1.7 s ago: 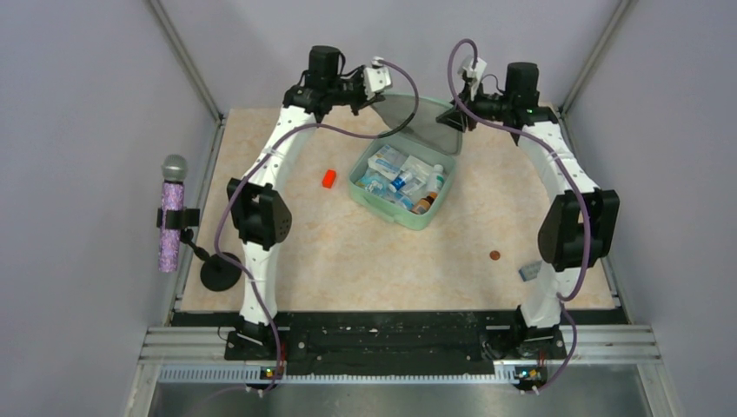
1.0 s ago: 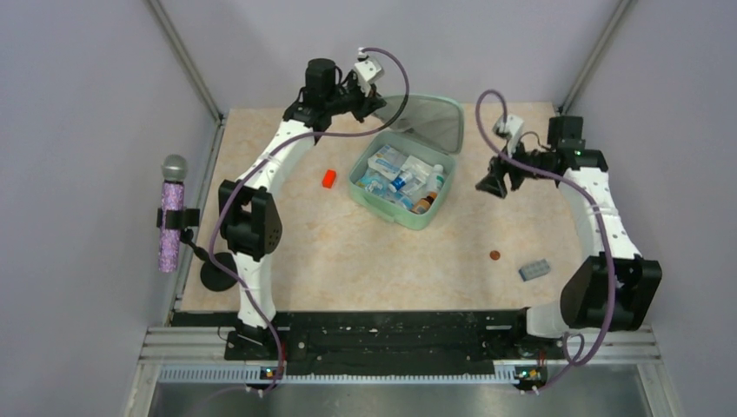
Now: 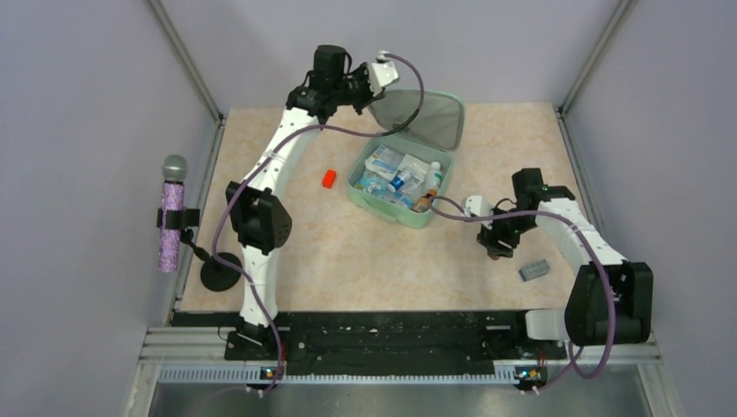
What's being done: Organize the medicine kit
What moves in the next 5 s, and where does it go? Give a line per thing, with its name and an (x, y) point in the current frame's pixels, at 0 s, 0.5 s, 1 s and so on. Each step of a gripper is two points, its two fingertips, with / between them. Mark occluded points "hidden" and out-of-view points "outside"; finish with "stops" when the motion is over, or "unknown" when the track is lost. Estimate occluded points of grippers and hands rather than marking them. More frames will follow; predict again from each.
mint green medicine kit case: (409, 160) (403, 154) (397, 147) (398, 149) stops
robot's left gripper: (382, 94)/(382, 94) (368, 90)/(368, 90) (356, 92)/(356, 92) (355, 112)/(355, 112) (366, 112)/(366, 112) stops
robot's right gripper: (489, 254)/(491, 236) (440, 194)/(454, 179) (434, 182)/(441, 180) (453, 159)/(460, 157) (456, 166)/(467, 155) (487, 256)/(494, 241) (494, 259)/(499, 245) (495, 262)/(498, 253) (492, 249)/(493, 245) (472, 214)/(477, 204) (486, 255)/(491, 243)

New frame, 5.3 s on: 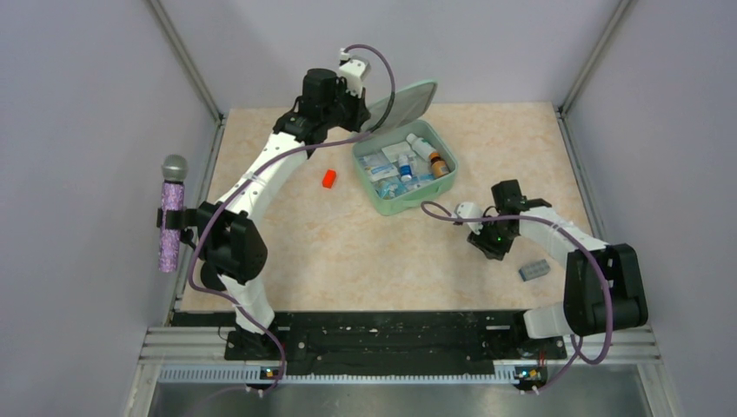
mint green medicine kit case: (403, 151) (403, 151) (402, 150) (401, 148) (401, 147) (401, 148) (402, 154) (403, 163) (406, 168) (408, 174) (409, 176)
robot's left gripper: (368, 115)/(368, 115) (368, 115)/(368, 115) (366, 113)/(366, 113) (362, 108)/(362, 108) (363, 108)/(363, 108) (362, 107)/(362, 107) (371, 121)/(380, 126) (373, 133)/(385, 143) (352, 160)/(362, 160) (363, 148)/(369, 149) (336, 152)/(350, 153)
robot's right gripper: (488, 256)/(492, 247) (490, 255)/(492, 252) (461, 188)/(462, 187) (383, 118)/(385, 116) (379, 115)/(381, 114) (375, 109)/(389, 101) (455, 104)/(474, 98) (455, 131)/(472, 129) (440, 149)/(449, 149) (448, 199)/(459, 196) (450, 150)/(465, 147)

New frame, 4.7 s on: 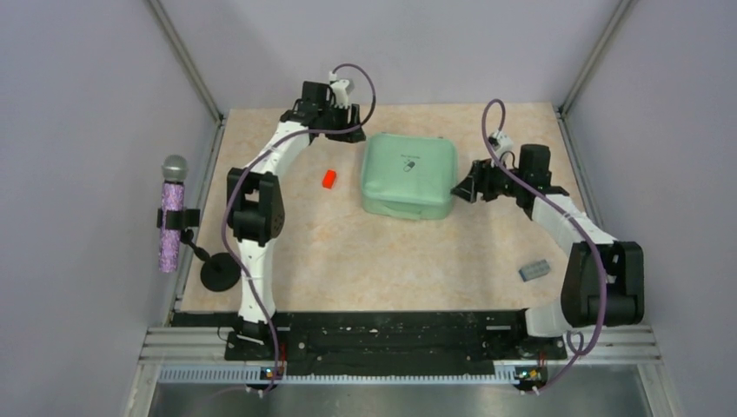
robot's left gripper: (350, 135)/(364, 137) (344, 177)/(355, 179) (360, 186)/(364, 188) (357, 152)/(365, 154) (343, 153)/(356, 152) (355, 180)/(359, 179) (360, 161)/(366, 161) (338, 163)/(347, 163) (339, 158)/(347, 160) (340, 160)/(348, 162) (349, 157)/(356, 159)
robot's right gripper: (452, 189)/(467, 185) (446, 141)/(460, 139) (446, 159)/(454, 158) (445, 195)/(454, 193) (455, 175)/(470, 172) (454, 171)/(465, 170) (444, 193)/(456, 189) (471, 168)/(479, 156) (454, 198)/(453, 186) (450, 197)/(449, 193) (454, 194)/(454, 194)

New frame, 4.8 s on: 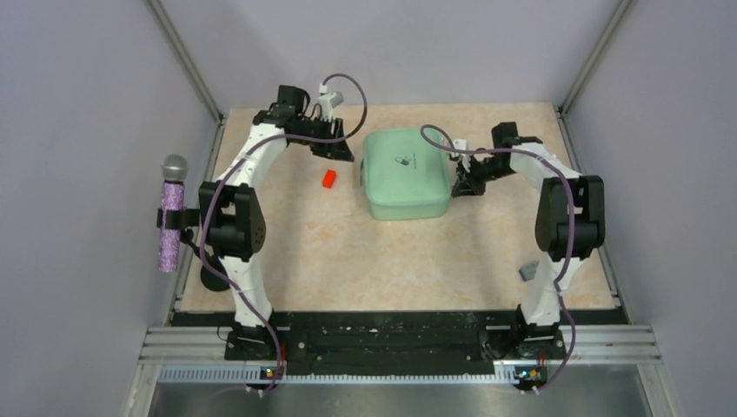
mint green medicine kit case: (405, 174) (405, 175) (405, 176) (404, 176) (404, 176) (407, 174) (409, 171) (406, 183) (394, 189) (380, 193) (377, 203)
robot's left gripper: (346, 157)/(354, 159) (351, 162)/(358, 163) (350, 164)/(357, 165) (347, 170)/(354, 172) (346, 169)/(353, 171) (348, 155)/(359, 155) (367, 124)/(379, 124) (361, 165)/(365, 165) (335, 138)/(346, 140) (381, 134)/(392, 136) (368, 166)/(374, 165)
robot's right gripper: (452, 194)/(452, 193) (454, 194)/(455, 192) (449, 204)/(449, 194) (447, 209)/(446, 204) (448, 208)/(448, 208) (458, 199)/(458, 199) (463, 180)/(463, 180) (458, 167)/(458, 167) (442, 159)/(442, 158) (422, 159)/(422, 159) (412, 166)/(412, 166)

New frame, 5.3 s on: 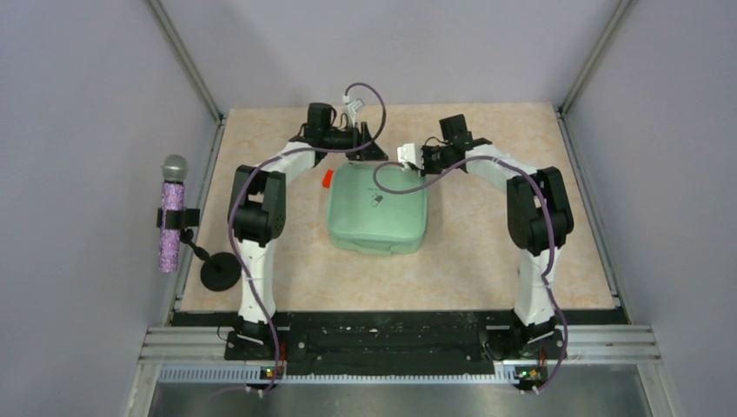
mint green medicine kit case: (377, 208) (377, 212) (380, 216) (386, 219) (389, 214) (387, 211) (387, 214) (389, 214) (393, 214) stops
robot's left gripper: (382, 158)/(388, 158) (396, 170)/(400, 170) (394, 175)/(395, 176) (395, 176)/(395, 176) (389, 169)/(389, 169) (385, 166)/(386, 166) (348, 139)/(349, 139) (375, 155)/(383, 156) (389, 173)/(393, 175) (369, 182)/(372, 182) (375, 149)/(384, 149)
robot's right gripper: (412, 168)/(412, 167) (411, 169)/(411, 169) (412, 170)/(412, 169) (430, 172)/(430, 171) (443, 193)/(443, 192) (448, 211)/(448, 210) (448, 229)/(448, 229) (449, 227)/(449, 227) (450, 203)/(450, 203) (441, 179)/(441, 179) (435, 175)/(435, 174)

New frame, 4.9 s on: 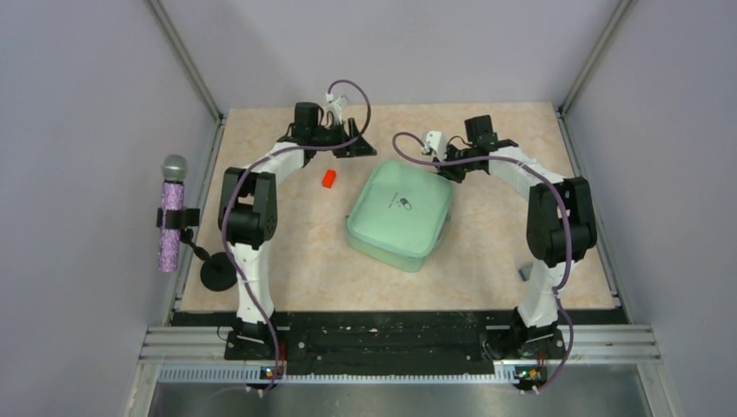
robot's left gripper: (368, 154)/(377, 153) (389, 166)/(394, 166) (387, 177)/(387, 177) (384, 178)/(384, 178) (384, 177)/(384, 177) (374, 165)/(375, 165) (353, 165)/(361, 162) (356, 140)/(365, 140) (362, 147)/(370, 147) (361, 156)/(368, 158) (360, 160)/(367, 162)
robot's right gripper: (437, 176)/(437, 176) (424, 172)/(424, 171) (425, 172)/(425, 172) (444, 178)/(444, 178) (457, 203)/(457, 202) (460, 229)/(460, 229) (459, 224)/(459, 223) (455, 229)/(455, 228) (448, 229)/(453, 219) (443, 230)/(444, 220) (442, 228)/(442, 222)

